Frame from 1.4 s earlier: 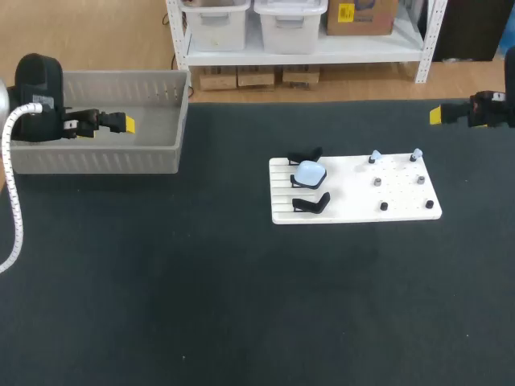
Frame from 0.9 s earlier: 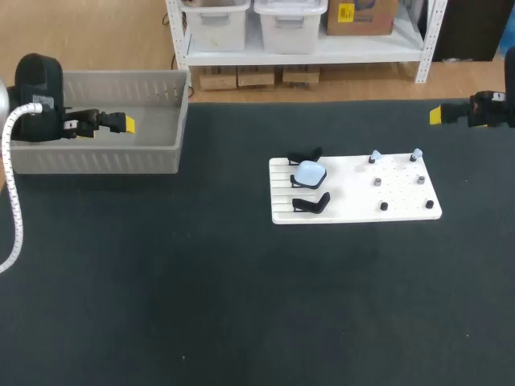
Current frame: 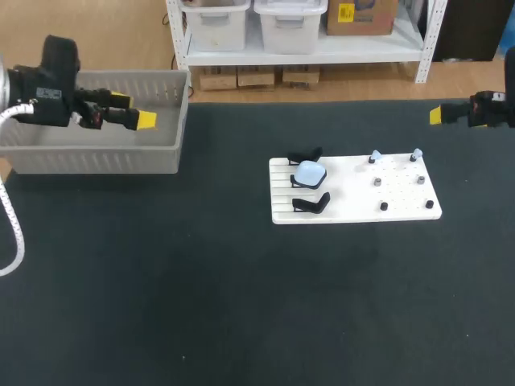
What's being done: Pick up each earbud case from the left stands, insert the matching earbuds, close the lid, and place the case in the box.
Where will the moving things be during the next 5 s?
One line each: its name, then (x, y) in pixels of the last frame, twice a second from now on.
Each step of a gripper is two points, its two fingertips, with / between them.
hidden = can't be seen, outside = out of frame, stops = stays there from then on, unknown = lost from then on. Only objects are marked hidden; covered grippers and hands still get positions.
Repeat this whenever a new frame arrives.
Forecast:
robot's left gripper: (132, 103)/(153, 120) (172, 106)/(173, 138) (176, 104)/(170, 134) (198, 122)/(194, 153) (234, 131)/(230, 163) (259, 142)/(255, 173) (270, 154)/(269, 183) (282, 160)/(281, 183) (292, 161)/(291, 181) (296, 162)/(294, 182) (301, 165)/(299, 183)

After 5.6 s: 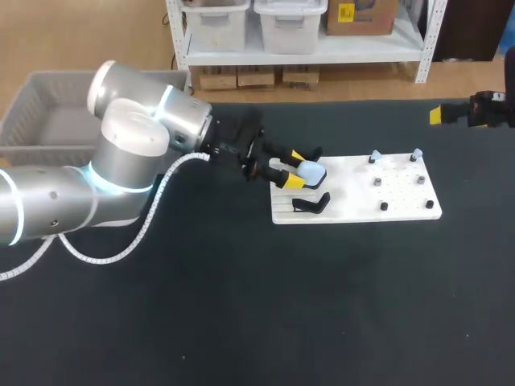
light blue earbud case: (310, 173) (310, 173) (308, 164) (306, 149) stops
robot's left gripper: (305, 166)/(303, 182) (307, 168)/(306, 182) (309, 171)/(308, 180) (305, 150)/(304, 158) (302, 142)/(300, 151) (306, 143)/(306, 152) stops
robot's right gripper: (433, 120)/(468, 122) (433, 120)/(468, 122) (433, 120)/(468, 122) (433, 120)/(468, 122) (433, 120)/(468, 122) (433, 120)/(468, 122) (427, 119)/(462, 119) (386, 141)/(418, 129) (341, 158)/(376, 147) (310, 160)/(345, 151) (303, 157)/(337, 152)

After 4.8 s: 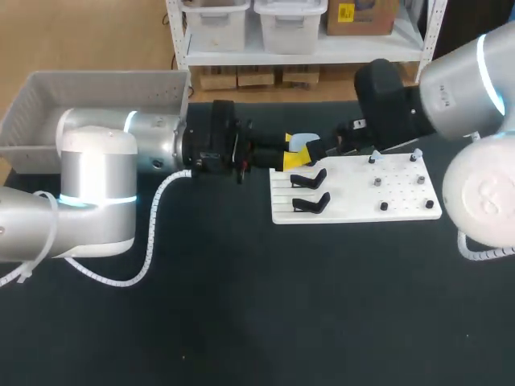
robot's right gripper: (303, 159)/(338, 151) (303, 157)/(337, 153) (304, 158)/(339, 155) (307, 154)/(342, 152) (309, 143)/(345, 140) (333, 115)/(370, 102) (376, 124)/(417, 106) (402, 136)/(447, 117) (400, 143)/(446, 127) (400, 142)/(445, 126) (395, 153)/(438, 134)

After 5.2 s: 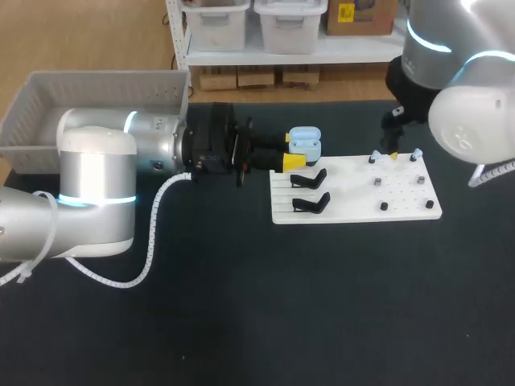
light blue earbud: (417, 154) (417, 154) (417, 154) (417, 154) (417, 154) (417, 154) (423, 149) (427, 141) (422, 136) (410, 129) (368, 118)
robot's right gripper: (395, 156)/(436, 137) (410, 154)/(429, 144) (412, 160)/(431, 151) (411, 162)/(428, 153) (413, 160)/(426, 154) (414, 160)/(424, 155) (418, 153)/(425, 149) (424, 145)/(432, 141) (421, 141)/(429, 137) (407, 136)/(416, 132) (365, 123)/(376, 121)

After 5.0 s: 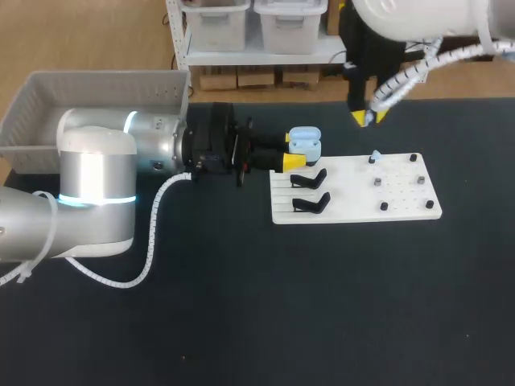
light blue earbud: (368, 118) (357, 114) (356, 113) (340, 115) (323, 124) (309, 130) (307, 133) (307, 135) (307, 136) stops
robot's right gripper: (365, 123)/(376, 121) (354, 119)/(364, 117) (353, 118)/(363, 116) (337, 118)/(348, 118) (321, 127)/(332, 129) (307, 134)/(317, 136) (306, 134)/(316, 136) (305, 134)/(314, 136) (304, 137)/(313, 140) (304, 138)/(313, 142) (308, 140)/(316, 143)

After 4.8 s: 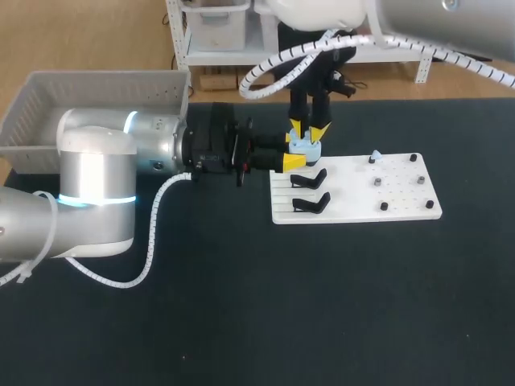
robot's right gripper: (306, 139)/(315, 142) (308, 142)/(317, 145) (307, 125)/(330, 133) (360, 124)/(385, 131) (367, 121)/(400, 127) (360, 141)/(400, 147) (368, 142)/(397, 148) (370, 153)/(394, 159) (367, 155)/(388, 161) (369, 157)/(387, 162) (373, 156)/(386, 160)

